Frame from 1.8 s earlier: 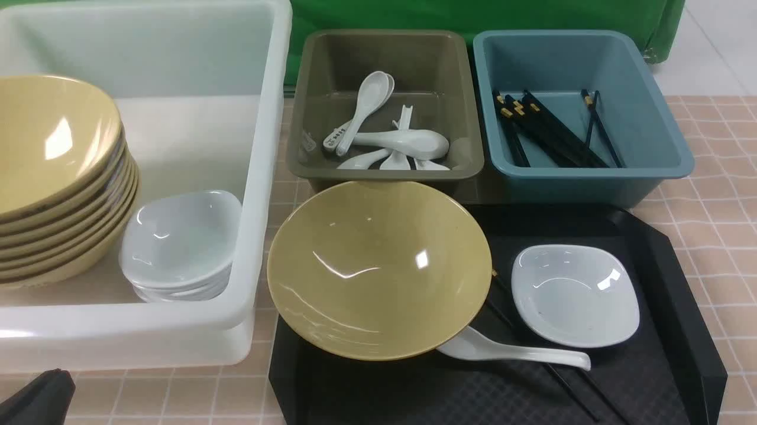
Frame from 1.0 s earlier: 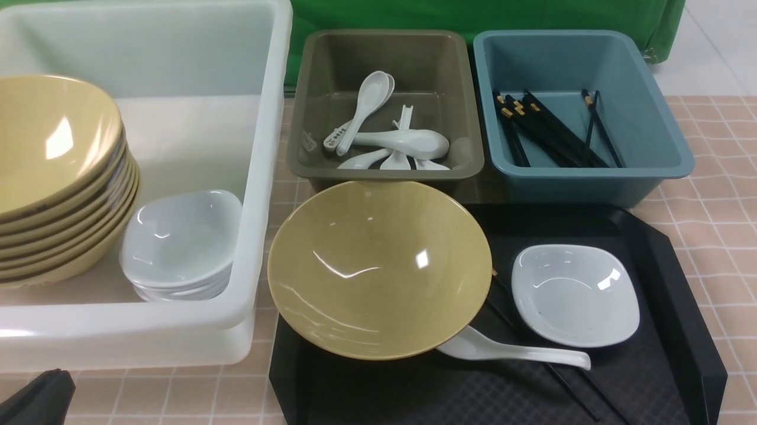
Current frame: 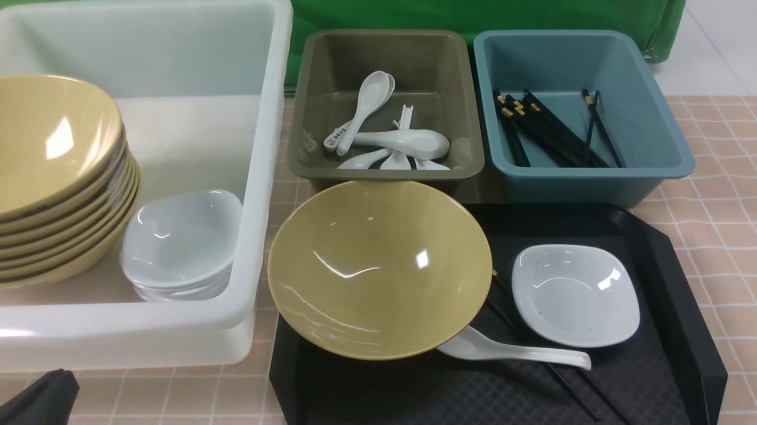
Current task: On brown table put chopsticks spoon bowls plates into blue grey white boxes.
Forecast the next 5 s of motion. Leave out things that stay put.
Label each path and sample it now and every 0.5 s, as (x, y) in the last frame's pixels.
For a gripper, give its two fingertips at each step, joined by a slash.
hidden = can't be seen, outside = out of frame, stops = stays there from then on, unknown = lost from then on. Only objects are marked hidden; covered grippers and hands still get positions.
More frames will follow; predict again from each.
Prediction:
large tan bowl: (380, 270) (380, 270) (380, 270) (380, 270) (380, 270) (380, 270) (431, 287) (435, 286) (434, 282) (437, 225) (409, 133)
white soup spoon: (509, 348) (509, 348) (509, 348) (509, 348) (509, 348) (509, 348) (556, 368) (558, 369) stops
robot's left gripper: (66, 386)/(66, 386) (34, 346)/(34, 346) outside outside (277, 154)/(277, 154) (430, 254)/(430, 254) (507, 310)/(508, 310) (391, 178)/(408, 188) (340, 226)/(376, 242) (372, 241)/(376, 243) (306, 77)/(308, 77)
robot's right gripper: outside outside outside outside outside outside (713, 353)/(717, 350) stops

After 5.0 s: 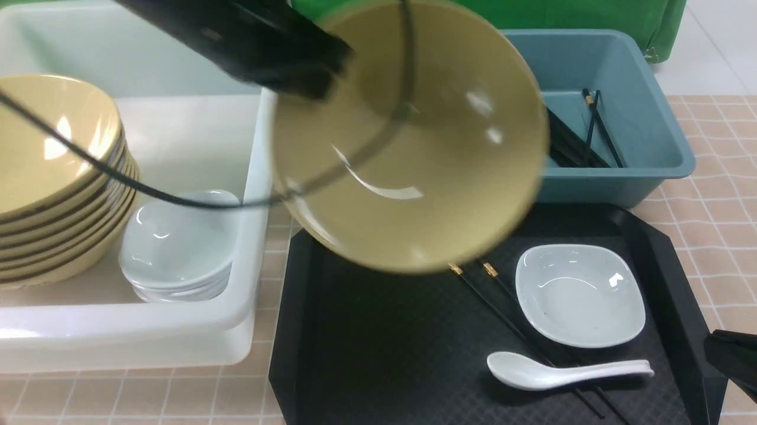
large tan bowl: (409, 133) (96, 85) (29, 121) (25, 134) stops
small white dish: (581, 295) (581, 295) (581, 295) (581, 295) (581, 295) (575, 294) (567, 292) (492, 217) (349, 129) (258, 185) (183, 232)
black chopstick with gold band: (554, 341) (554, 341) (554, 341) (554, 341) (554, 341) (548, 342) (542, 344) stops
robot's left gripper: (306, 77)/(308, 77) outside outside outside (43, 3)/outside (43, 62)/(56, 62) (16, 260)/(30, 261) outside stops
robot's right gripper: (712, 351)/(718, 346) (712, 352)/(719, 346) (711, 352)/(719, 345) (708, 355)/(717, 348) (647, 320)/(684, 312) (609, 274)/(655, 276) (595, 302)/(616, 302) (610, 206)/(616, 205) (265, 129)/(271, 128) (202, 198)/(219, 191) (245, 179)/(277, 147)

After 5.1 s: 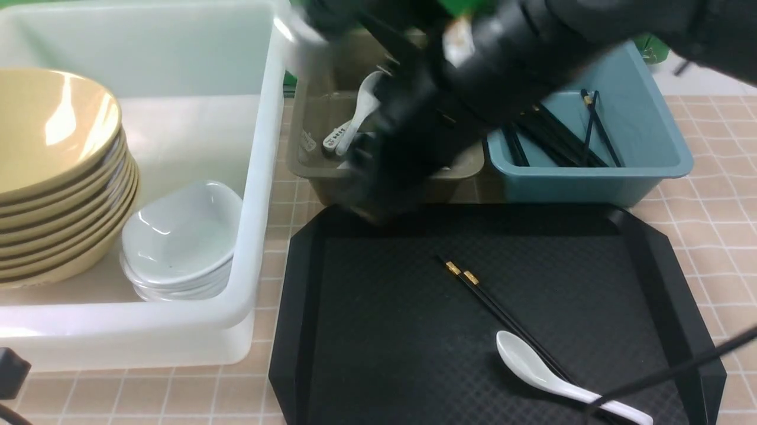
white soup spoon: (565, 380) (554, 378) (531, 373) (428, 186) (380, 126) (373, 122) stops
black chopstick with gold band: (524, 339) (517, 341) (510, 342) (509, 342) (509, 342) (509, 342) (509, 342) (502, 345) (516, 305) (525, 191) (546, 99)
black chopstick with gold band: (538, 345) (538, 345) (538, 345) (538, 345) (538, 345) (538, 345) (538, 345) (512, 347) (520, 306) (529, 192) (549, 99)
robot's right gripper: (342, 206)/(370, 172) (510, 368)/(534, 342) (508, 346)/(513, 342) (447, 202)/(451, 198) (363, 63)/(386, 49) (473, 201)/(501, 178) (476, 315)/(511, 288) (458, 318)/(472, 305) (459, 264)/(468, 255) (460, 231)/(470, 220) outside

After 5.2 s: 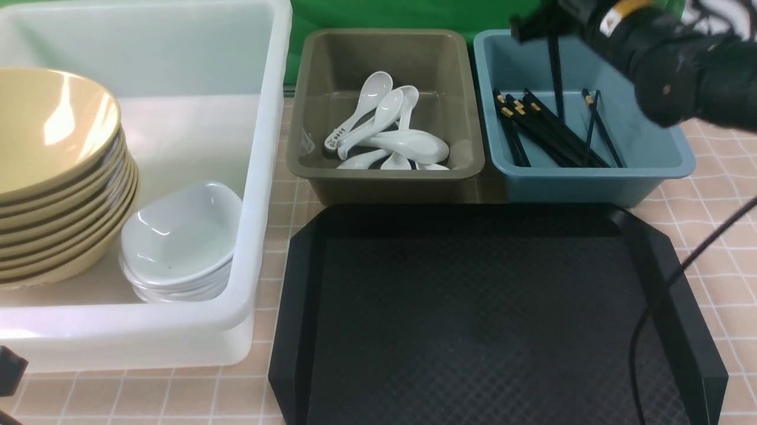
black chopstick with gold band: (556, 73) (548, 118) (546, 130) stops
black chopstick with gold band: (558, 73) (555, 118) (554, 130) stops
robot's left gripper: outside outside (22, 295)/(35, 295) (24, 297)/(38, 297) (25, 297)/(38, 297) (25, 297)/(38, 297) (25, 297)/(38, 297) (25, 322)/(38, 323) (56, 383)/(56, 383) stops

